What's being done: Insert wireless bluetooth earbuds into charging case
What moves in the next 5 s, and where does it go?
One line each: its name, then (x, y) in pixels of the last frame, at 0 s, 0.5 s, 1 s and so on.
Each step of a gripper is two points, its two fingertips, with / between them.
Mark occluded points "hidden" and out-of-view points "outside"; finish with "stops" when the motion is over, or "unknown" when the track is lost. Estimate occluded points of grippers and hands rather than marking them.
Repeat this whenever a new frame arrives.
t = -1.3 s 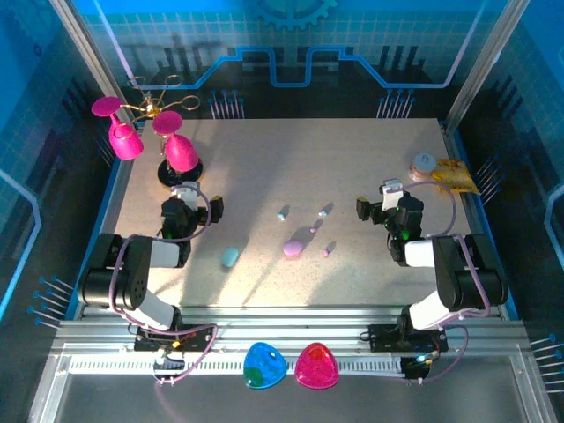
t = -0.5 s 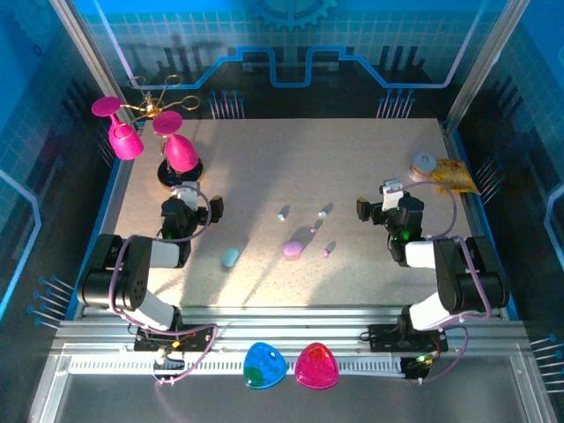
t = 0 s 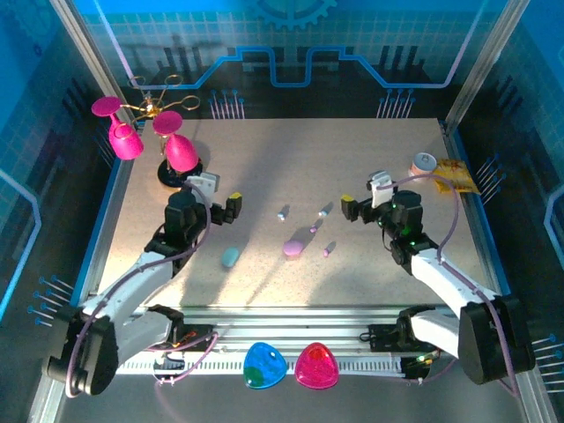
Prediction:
light blue charging case: (230, 257) hidden hidden hidden hidden hidden hidden (265, 227) (274, 227) (284, 228) (287, 228)
robot's left gripper: (206, 182)/(237, 193) (200, 231)/(231, 234) (209, 260)/(239, 261) (221, 263)/(239, 264) (221, 262)/(240, 264) (229, 248)/(246, 251) (232, 250)/(243, 252) (247, 235)/(257, 239) (277, 222)/(284, 232) (284, 224)/(290, 236) (284, 225)/(290, 236)
robot's right gripper: (349, 192)/(379, 183) (323, 212)/(349, 197) (320, 213)/(345, 197) (320, 214)/(346, 200) (319, 215)/(345, 202) (318, 217)/(343, 204) (318, 217)/(343, 204) (313, 199)/(337, 194) (303, 197)/(316, 204) (289, 215)/(297, 220) (288, 218)/(290, 220)

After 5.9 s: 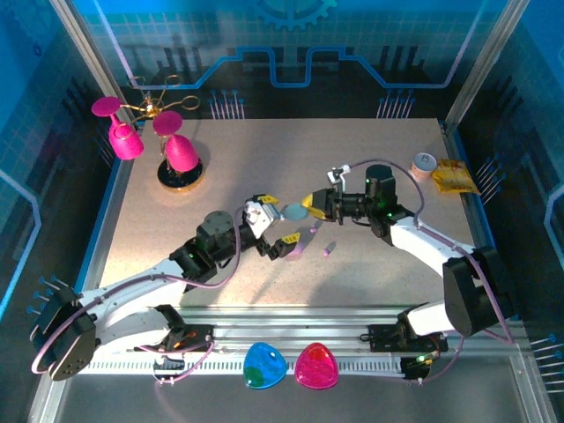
light blue charging case: (295, 212) (301, 204) (306, 195) (309, 190) (309, 190) (310, 192) (305, 194) (302, 195) stops
robot's left gripper: (281, 202)/(300, 234) (281, 189)/(301, 217) (300, 182)/(311, 207) (307, 184)/(313, 204) (308, 184)/(314, 203) (310, 187)/(313, 201) (302, 186)/(306, 197) (301, 195)/(303, 206) (302, 199)/(303, 210) stops
robot's right gripper: (303, 201)/(304, 203) (313, 183)/(312, 185) (319, 178)/(318, 180) (321, 179)/(319, 181) (321, 179)/(319, 181) (322, 177)/(317, 184) (329, 170)/(324, 181) (319, 196)/(329, 180) (309, 204)/(323, 184) (315, 192)/(329, 177) (316, 193)/(331, 174)

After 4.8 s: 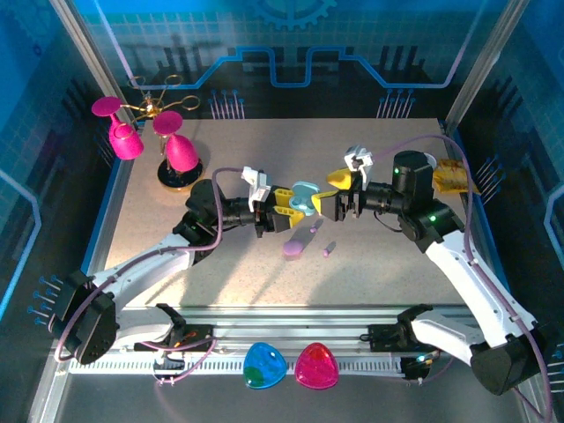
light blue charging case: (304, 199) (298, 197) (290, 202) (282, 208) stops
robot's left gripper: (303, 202)/(303, 213) (296, 199)/(299, 210) (284, 204)/(289, 214) (279, 209)/(284, 219) stops
robot's right gripper: (314, 192)/(329, 177) (332, 180)/(347, 167) (337, 193)/(359, 197) (314, 212)/(333, 212) (277, 208)/(293, 207) (267, 209)/(281, 208) (270, 214)/(280, 212) (274, 218)/(283, 217) (275, 219)/(283, 218) (277, 222)/(284, 220) (277, 223)/(281, 222)

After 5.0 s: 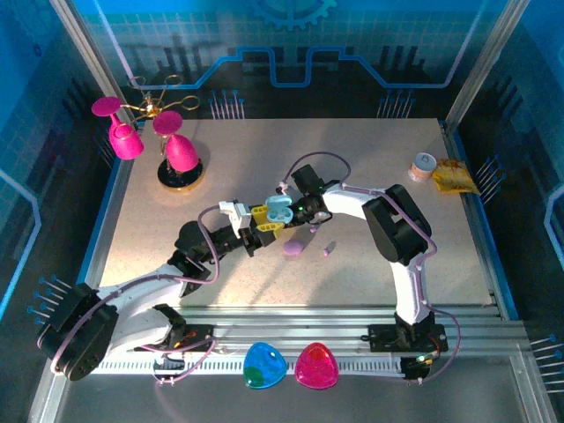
robot's right gripper: (277, 223)/(281, 222) (279, 222)/(282, 221) (297, 222)/(301, 222) (281, 220)/(289, 219) (280, 223)/(287, 222) (277, 223)/(283, 223) (276, 226)/(281, 225) (277, 227)/(281, 226) (290, 224)/(293, 224) (335, 228)/(336, 228) (350, 236)/(354, 236)

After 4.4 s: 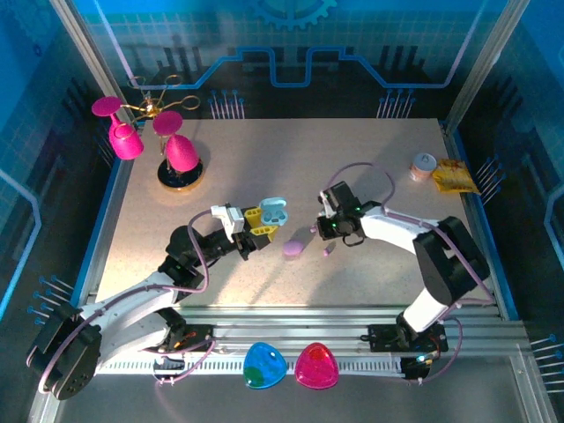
robot's right gripper: (325, 226)/(327, 226) (351, 236)/(354, 236) (345, 240)/(351, 240) (343, 240)/(349, 240) (343, 239)/(349, 239) (343, 237)/(347, 237) (341, 236)/(345, 236) (339, 235)/(345, 235) (338, 230)/(341, 229) (335, 226)/(339, 225) (323, 214)/(326, 214)

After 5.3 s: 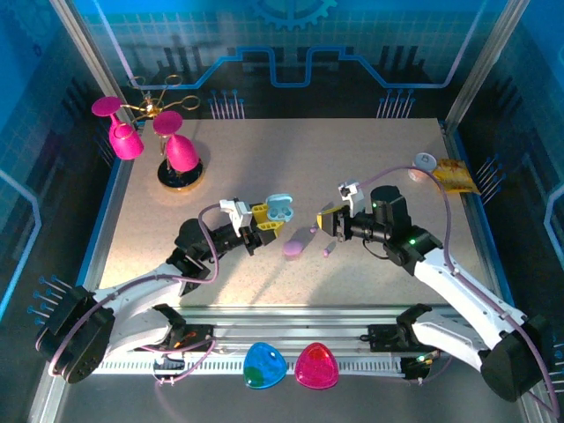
robot's right gripper: (321, 213)/(324, 212) (313, 212)/(316, 210) (289, 209)/(291, 206) (287, 205)/(289, 202) (287, 206)/(290, 202) (287, 208)/(291, 201) (296, 204)/(301, 197) (295, 212)/(298, 208) (297, 211)/(302, 206) (295, 203)/(303, 199) (288, 208)/(294, 205)

